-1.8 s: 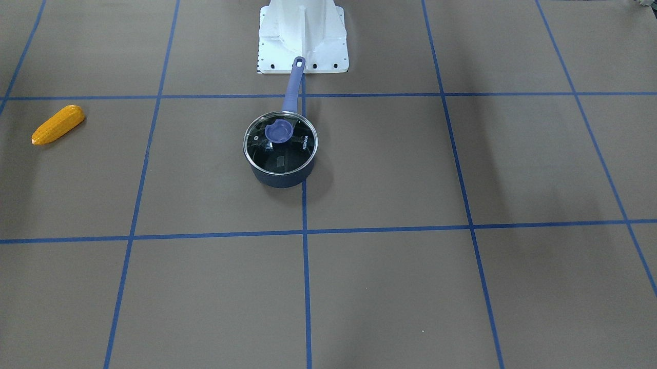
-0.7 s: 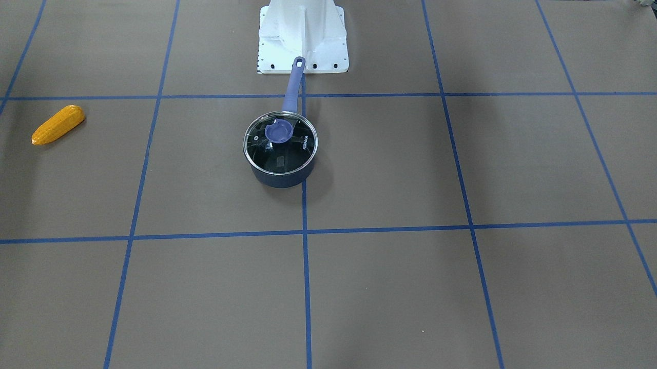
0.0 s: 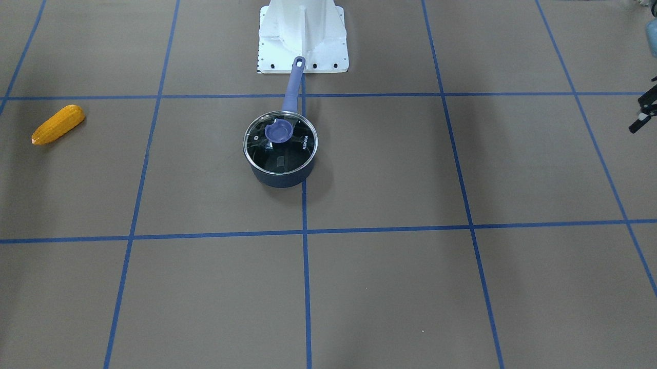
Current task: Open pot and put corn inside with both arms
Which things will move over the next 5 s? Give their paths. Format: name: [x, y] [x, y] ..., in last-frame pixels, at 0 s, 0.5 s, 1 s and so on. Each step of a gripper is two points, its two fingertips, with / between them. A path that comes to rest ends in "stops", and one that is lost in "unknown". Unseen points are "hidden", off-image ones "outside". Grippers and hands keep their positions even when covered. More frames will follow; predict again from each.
glass lid with blue knob: [280, 142] [280, 142] [280, 142] [280, 142] [280, 142] [280, 142] [280, 140] [300, 134] [378, 129] [457, 123] [501, 131]
robot's left gripper: outside/[621, 136] [539, 176]/[500, 159] [401, 155]/[359, 146] [316, 138]/[274, 135] [299, 141]/[260, 142] [296, 138]/[258, 138] [292, 138]/[265, 139] [300, 123]/[272, 122] [385, 114]/[357, 108] [467, 121]/[441, 111] [544, 125]/[519, 113]

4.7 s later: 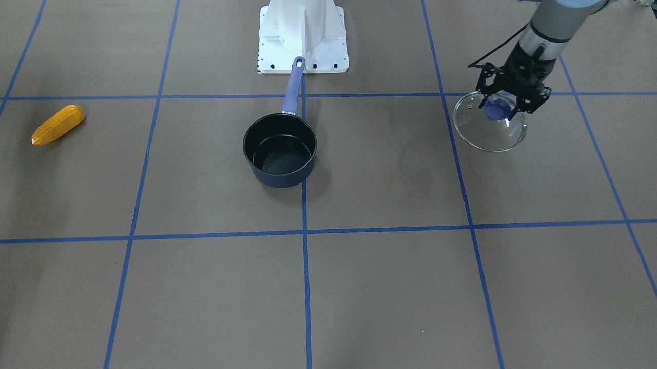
glass lid with blue knob: [491, 121] [509, 138] [527, 155] [539, 168] stops
robot's left gripper: [505, 120]/[480, 109] [558, 137]/[534, 125] [562, 160]/[539, 147] [562, 169]/[537, 155] [612, 169]/[575, 153] outside outside outside stops
robot's right gripper: outside outside outside outside outside outside outside [20, 148]/outside [27, 135]/outside [61, 136]/[29, 128] [75, 133]/[44, 125]

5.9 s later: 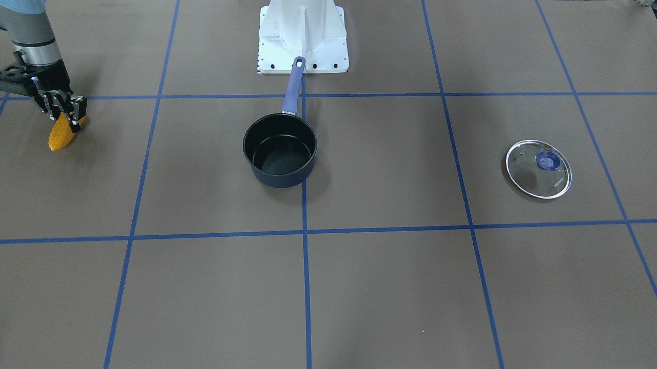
yellow corn cob: [64, 130] [120, 135] [177, 139] [230, 144] [283, 149] stops
robot's right gripper: [77, 133]/[64, 130] [118, 135]/[106, 135] [191, 138]/[179, 141] [271, 139]/[257, 144] [298, 136]/[273, 144] [293, 138]/[258, 149] [207, 183]/[163, 189] [51, 209]/outside outside outside outside

